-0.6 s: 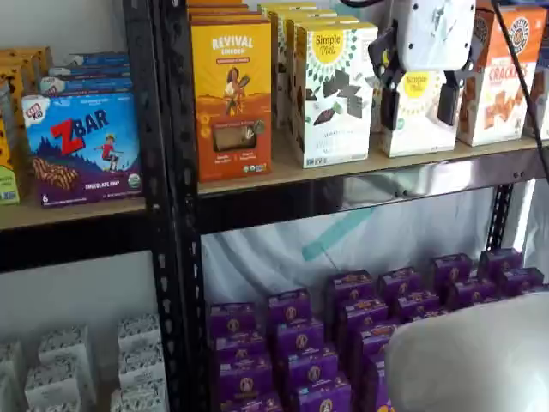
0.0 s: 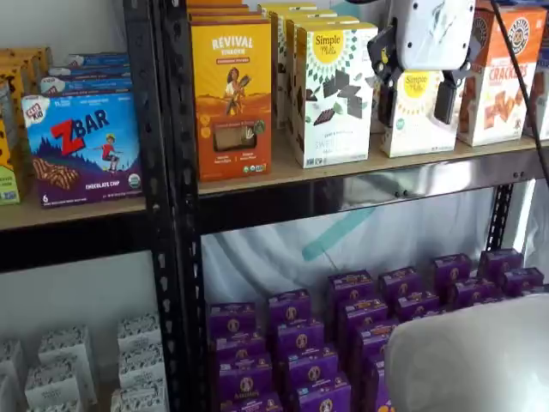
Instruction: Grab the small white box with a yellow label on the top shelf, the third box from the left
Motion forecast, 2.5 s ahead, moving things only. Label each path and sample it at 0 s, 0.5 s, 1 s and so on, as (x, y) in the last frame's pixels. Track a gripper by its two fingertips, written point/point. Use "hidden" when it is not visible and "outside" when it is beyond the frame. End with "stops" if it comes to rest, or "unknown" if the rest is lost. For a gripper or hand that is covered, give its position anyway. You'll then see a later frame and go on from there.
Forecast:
robot gripper: (385, 125)/(443, 122) (395, 115)/(448, 108) (400, 111)/(450, 104) (404, 107)/(452, 100) stops

